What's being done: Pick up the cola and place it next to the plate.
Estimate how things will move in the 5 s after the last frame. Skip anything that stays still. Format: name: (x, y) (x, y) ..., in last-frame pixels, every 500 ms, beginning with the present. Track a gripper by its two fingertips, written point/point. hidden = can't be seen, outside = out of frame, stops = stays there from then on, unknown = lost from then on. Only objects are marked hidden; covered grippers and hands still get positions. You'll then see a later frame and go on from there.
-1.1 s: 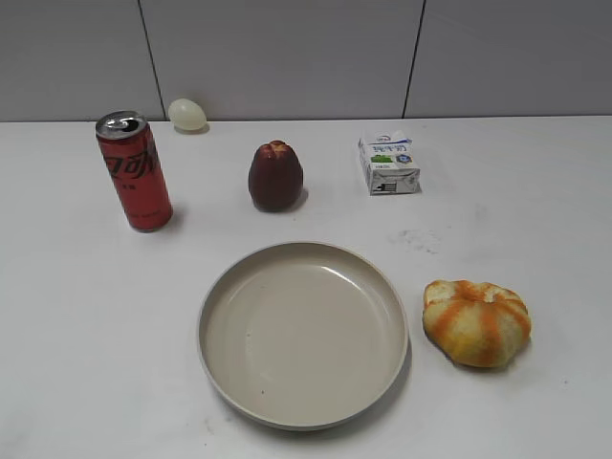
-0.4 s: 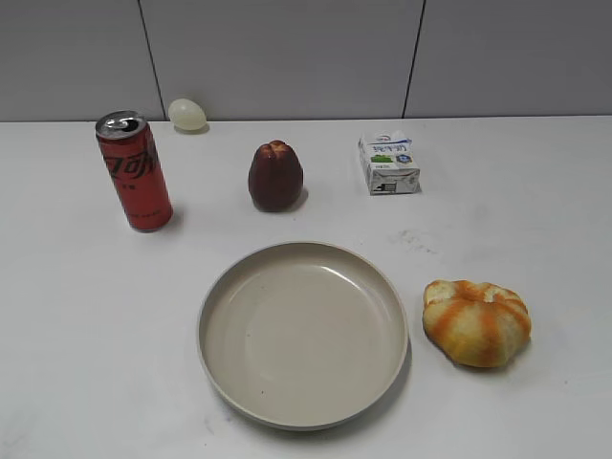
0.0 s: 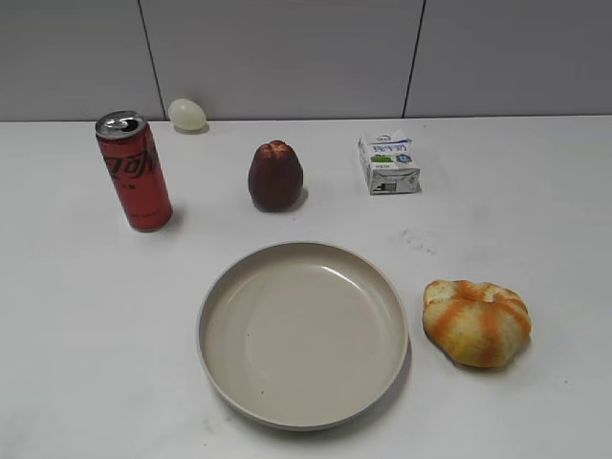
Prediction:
red cola can: (135, 171) (135, 171) (135, 171) (135, 171) (135, 171) (135, 171) (135, 171) (147, 167) (206, 145) (284, 156) (301, 185)
robot's left gripper: outside outside outside outside/(31, 89) (74, 86)/(126, 98) (106, 116)/(154, 128) (114, 139)/(160, 151) (116, 139)/(156, 150) (188, 100)/(229, 116) (277, 108)/(315, 130) (294, 142)/(328, 166)

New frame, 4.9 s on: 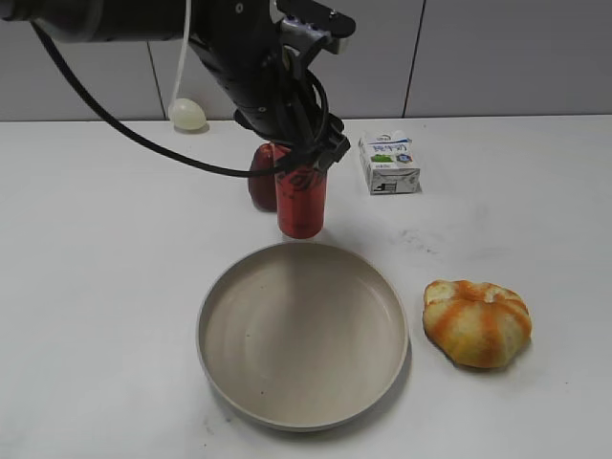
robot's left gripper: (293, 142)/(328, 166) (298, 154)/(332, 177) (294, 155)/(337, 184) (268, 86)/(317, 111) (144, 66)/(193, 81) (3, 88)/(59, 96) outside outside outside stops

